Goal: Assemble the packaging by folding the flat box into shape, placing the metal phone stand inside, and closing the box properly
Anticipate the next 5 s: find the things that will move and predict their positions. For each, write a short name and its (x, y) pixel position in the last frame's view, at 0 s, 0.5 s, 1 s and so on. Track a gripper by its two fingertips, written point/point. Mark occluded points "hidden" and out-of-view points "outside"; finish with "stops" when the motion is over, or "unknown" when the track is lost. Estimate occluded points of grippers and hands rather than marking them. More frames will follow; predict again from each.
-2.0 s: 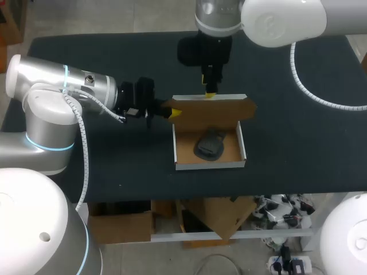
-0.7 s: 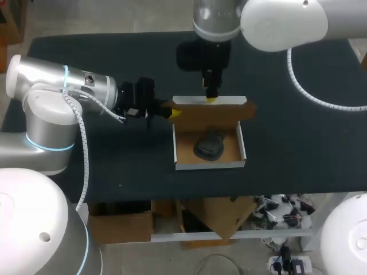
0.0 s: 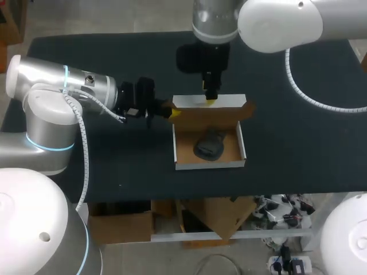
right gripper: (210, 105)/(206, 95) (210, 105)/(206, 96) (210, 105)/(206, 98) (209, 105)/(206, 99) (208, 102)/(206, 97) (207, 102)/(206, 95) (209, 95)/(205, 77) (212, 82)/(212, 58) (215, 78)/(221, 55) (217, 75)/(230, 55) (219, 74)/(239, 56)

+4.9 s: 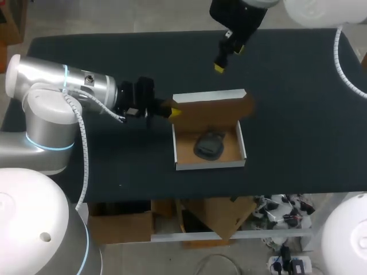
white cardboard box: (209, 129) (209, 133) (209, 137) (210, 138) (210, 141) (210, 143) stops
left gripper: (182, 112)/(181, 110) (181, 116)/(180, 114) (180, 120)/(179, 117) (180, 121)/(180, 118) (181, 124)/(181, 119) (182, 126)/(182, 121) (182, 127)/(183, 123) (182, 128)/(183, 124) (182, 131)/(183, 127) (182, 133)/(183, 129) (183, 134)/(183, 130)
right gripper: (218, 73)/(237, 54) (220, 79)/(243, 65) (222, 85)/(248, 73) (221, 87)/(248, 76) (225, 90)/(256, 87) (228, 95)/(259, 97) (229, 99)/(260, 103) (230, 101)/(261, 107) (233, 107)/(263, 116) (232, 115)/(260, 122) (235, 121)/(256, 126)

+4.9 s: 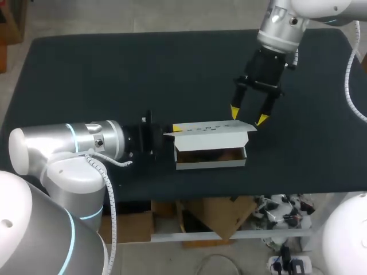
left gripper: (183, 134)/(183, 130) (183, 135)/(183, 131) (183, 135)/(183, 131) (183, 137)/(183, 133) (183, 138)/(183, 134) (182, 138)/(182, 134) (181, 139)/(181, 133) (180, 140)/(180, 133) (176, 142)/(176, 132) (166, 144)/(166, 129) (155, 145)/(154, 123)
right gripper: (235, 120)/(257, 125) (236, 125)/(254, 128) (236, 128)/(252, 131) (236, 131)/(251, 133) (235, 132)/(250, 135) stops

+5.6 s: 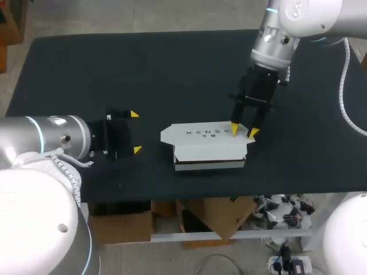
left gripper: (142, 147)/(139, 116) (147, 137)/(140, 118) (152, 128)/(141, 119) (158, 121)/(141, 119) (164, 117)/(142, 119) (169, 113)/(143, 118) (174, 111)/(145, 119) (177, 111)/(148, 120) (181, 113)/(153, 123) (183, 122)/(161, 130) (182, 134)/(167, 139)

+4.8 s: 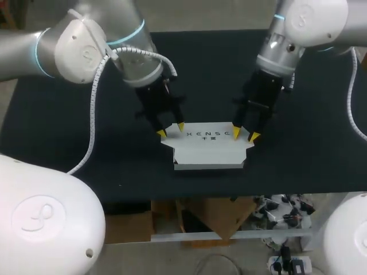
left gripper: (182, 132)/(166, 137) (182, 137)/(167, 142) (182, 139)/(168, 143) (183, 141)/(170, 145) (183, 143)/(170, 147) (183, 145)/(169, 149) (182, 146)/(169, 150) (182, 145)/(169, 148) (182, 145)/(169, 149) stops
right gripper: (235, 139)/(250, 142) (235, 140)/(249, 143) (237, 141)/(250, 144) (238, 142)/(252, 146) (239, 143)/(252, 147) (239, 144)/(251, 148) (239, 146)/(251, 150) (239, 147)/(251, 151) (239, 147)/(251, 151) (238, 146)/(250, 150) (237, 145)/(249, 148)

